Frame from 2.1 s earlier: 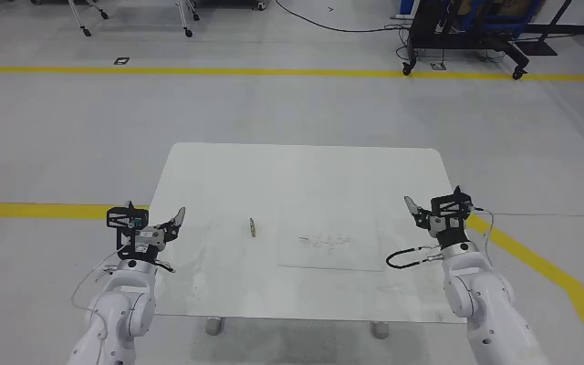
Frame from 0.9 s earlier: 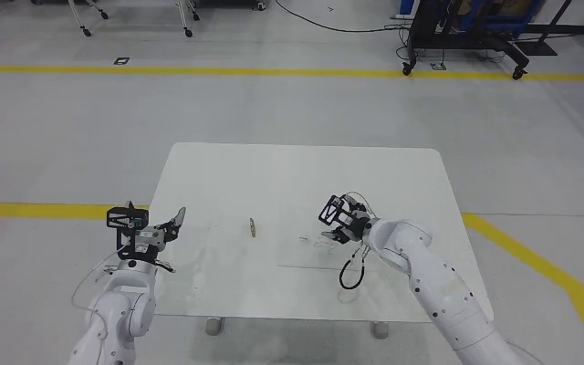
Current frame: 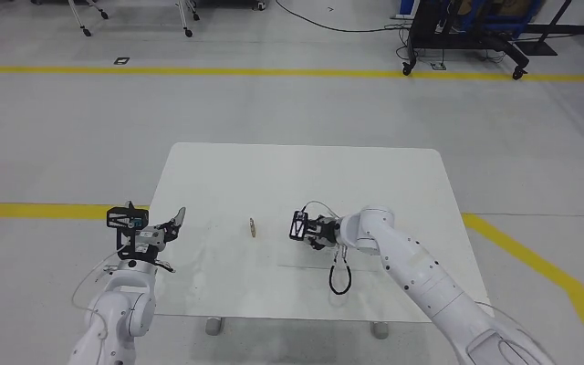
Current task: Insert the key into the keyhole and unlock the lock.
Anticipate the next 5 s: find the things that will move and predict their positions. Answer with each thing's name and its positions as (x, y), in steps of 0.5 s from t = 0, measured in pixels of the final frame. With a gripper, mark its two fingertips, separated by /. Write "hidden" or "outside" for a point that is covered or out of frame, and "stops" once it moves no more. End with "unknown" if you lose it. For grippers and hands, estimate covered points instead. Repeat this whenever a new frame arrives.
small metal key: (305, 239) (304, 237) (300, 233) (292, 228) (284, 228) (276, 228) (276, 229) (275, 225) stops
robot's left gripper: (131, 204)/(190, 210) (131, 204)/(190, 210) (137, 202)/(195, 209) (178, 191)/(226, 211) (239, 208)/(241, 235) (245, 209)/(238, 235) (257, 218)/(248, 252) (268, 214)/(263, 242) (269, 219)/(268, 226) (270, 222)/(270, 222) (265, 217)/(265, 217)
robot's right gripper: (301, 242)/(305, 226) (300, 235)/(300, 234) (295, 231)/(295, 231) (292, 230)/(292, 230) (279, 228)/(279, 228) (278, 227)/(278, 227) (279, 231)/(279, 231) (271, 221)/(271, 220) (271, 215)/(271, 215) (271, 217)/(271, 217) (275, 228)/(274, 209)

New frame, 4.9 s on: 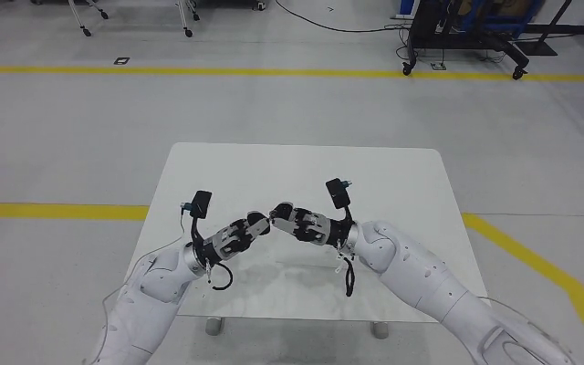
small metal key: (271, 219) (274, 231) (276, 244) (279, 253) (283, 247) (300, 230) (301, 228) (301, 228) (301, 228) (301, 228) (287, 229)
brass padlock: hidden hidden hidden (253, 228) (253, 228) (253, 228) (253, 228) (253, 228) (253, 224) (257, 210) (254, 203)
robot's left gripper: (268, 220)/(268, 220) (263, 222)/(263, 222) (274, 252)/(274, 253) (278, 255)/(278, 255) (264, 226)/(266, 243) (244, 213)/(276, 242) (245, 216)/(272, 235) (247, 214)/(265, 224) (259, 222)/(259, 223) (262, 202)/(262, 203) (249, 193)/(249, 193)
robot's right gripper: (273, 223)/(273, 212) (281, 252)/(284, 217) (285, 266)/(285, 237) (280, 254)/(280, 254) (285, 249)/(285, 249) (304, 231)/(304, 231) (304, 231)/(304, 230) (304, 231)/(304, 230) (304, 231)/(304, 230) (304, 231)/(304, 230) (295, 228)/(295, 228)

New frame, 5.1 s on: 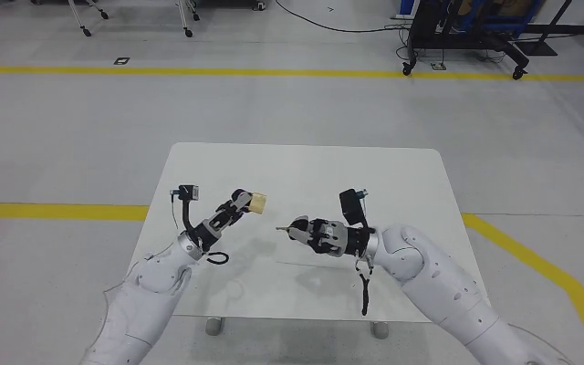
small metal key: (284, 229) (257, 231) (272, 214) (264, 224) (279, 209) (293, 197) (277, 205) (276, 214) (276, 223) (284, 221) (281, 214)
brass padlock: (254, 202) (260, 205) (262, 205) (266, 207) (269, 210) (272, 219) (280, 234) (272, 225) (263, 215) (261, 211) (257, 205)
robot's left gripper: (250, 193)/(250, 193) (258, 196)/(258, 196) (259, 198)/(258, 198) (260, 200)/(260, 199) (268, 211)/(268, 211) (271, 217)/(271, 218) (277, 223)/(277, 223) (263, 203)/(263, 203) (267, 204)/(267, 204) (267, 201)/(267, 201) (258, 191)/(258, 191)
robot's right gripper: (287, 231)/(287, 230) (255, 236)/(255, 235) (271, 213)/(271, 213) (265, 233)/(265, 233) (281, 211)/(281, 210) (299, 193)/(299, 193) (279, 210)/(279, 209) (280, 221)/(280, 220) (277, 224)/(278, 224) (288, 223)/(288, 223) (276, 226)/(276, 226)

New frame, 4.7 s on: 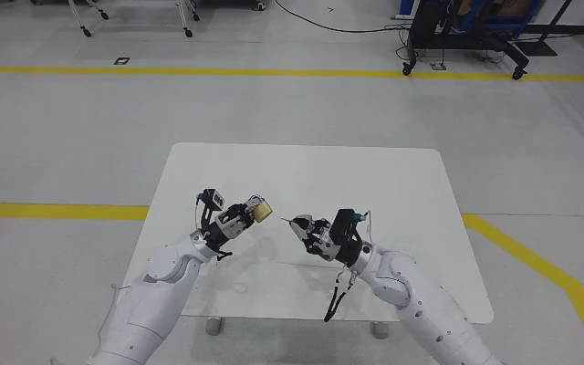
small metal key: (287, 220) (277, 209) (271, 204) (270, 203) (267, 205) (266, 207) (266, 209) (267, 211) (268, 213) (274, 216) (272, 218)
brass padlock: (260, 209) (254, 202) (251, 198) (251, 197) (250, 196) (251, 198) (252, 199) (254, 201) (256, 203) (259, 209) (255, 203)
robot's left gripper: (263, 197)/(263, 197) (252, 186)/(251, 185) (252, 185)/(252, 185) (249, 184)/(249, 183) (248, 182)/(247, 182) (251, 184)/(250, 184) (249, 183)/(249, 183) (253, 185)/(253, 185) (257, 191)/(257, 191) (259, 195)/(259, 195) (251, 188)/(251, 188)
robot's right gripper: (289, 222)/(289, 222) (278, 209)/(278, 209) (272, 204)/(272, 204) (271, 205)/(271, 205) (270, 204)/(270, 204) (269, 206)/(269, 206) (260, 215)/(260, 215) (263, 211)/(263, 211) (266, 217)/(266, 217) (272, 221)/(272, 220) (270, 225)/(270, 225)

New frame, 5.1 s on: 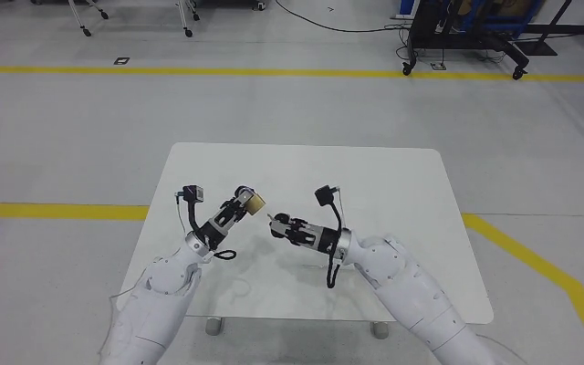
small metal key: (272, 218) (269, 216) (267, 217) (269, 217) (269, 215) (267, 215) (266, 215) (265, 215) (263, 211) (262, 216) (263, 220)
robot's left gripper: (253, 188)/(253, 188) (258, 192)/(258, 192) (257, 191)/(257, 191) (261, 193)/(261, 193) (263, 195)/(263, 195) (258, 193)/(258, 193) (259, 198)/(259, 198) (265, 201)/(265, 201) (263, 198)/(263, 198) (258, 193)/(258, 193) (261, 197)/(261, 197)
robot's right gripper: (270, 223)/(270, 223) (267, 220)/(267, 220) (265, 223)/(265, 223) (267, 220)/(267, 220) (267, 220)/(267, 219) (273, 220)/(283, 212) (274, 249)/(274, 223) (266, 219)/(266, 219) (266, 215)/(266, 215) (268, 230)/(265, 221) (271, 220)/(266, 222)

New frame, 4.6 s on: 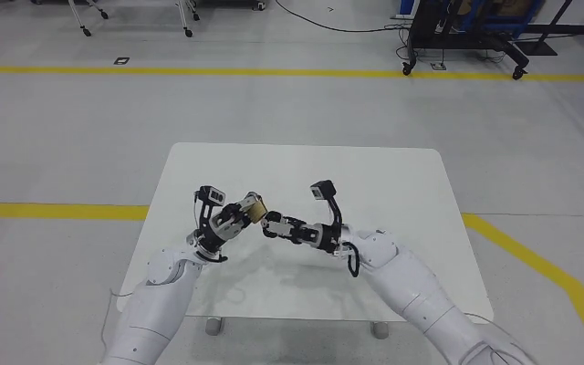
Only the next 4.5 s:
small metal key: (262, 218) (263, 220) (264, 222) (266, 224) (265, 229) (257, 236) (271, 243) (302, 252) (306, 242) (306, 242)
brass padlock: (255, 209) (256, 210) (257, 211) (258, 212) (254, 217) (247, 224) (267, 229) (297, 239) (301, 232) (301, 232)
robot's left gripper: (259, 195)/(259, 195) (261, 197)/(261, 197) (263, 198)/(262, 198) (259, 198)/(258, 198) (254, 202)/(254, 202) (250, 200)/(250, 200) (277, 208)/(277, 208) (301, 226)/(301, 226) (287, 225)/(306, 217) (244, 193)/(272, 209)
robot's right gripper: (270, 226)/(264, 222) (271, 221)/(265, 223) (265, 224)/(265, 224) (269, 222)/(269, 222) (269, 226)/(268, 227) (283, 208)/(263, 229) (347, 214)/(322, 200) (363, 215)/(336, 197) (363, 215)/(336, 197) (392, 206)/(372, 178)

